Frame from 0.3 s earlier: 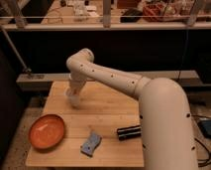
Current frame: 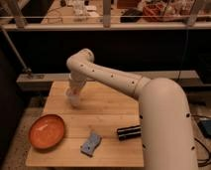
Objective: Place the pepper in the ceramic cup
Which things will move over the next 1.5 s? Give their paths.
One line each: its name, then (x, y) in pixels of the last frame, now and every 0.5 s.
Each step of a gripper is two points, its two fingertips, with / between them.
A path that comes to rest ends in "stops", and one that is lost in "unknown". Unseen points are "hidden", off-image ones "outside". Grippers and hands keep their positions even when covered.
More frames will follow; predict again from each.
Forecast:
robot's right gripper: (80, 94)/(75, 92) (80, 96)/(72, 91) (81, 97)/(70, 91) (82, 97)/(69, 91)

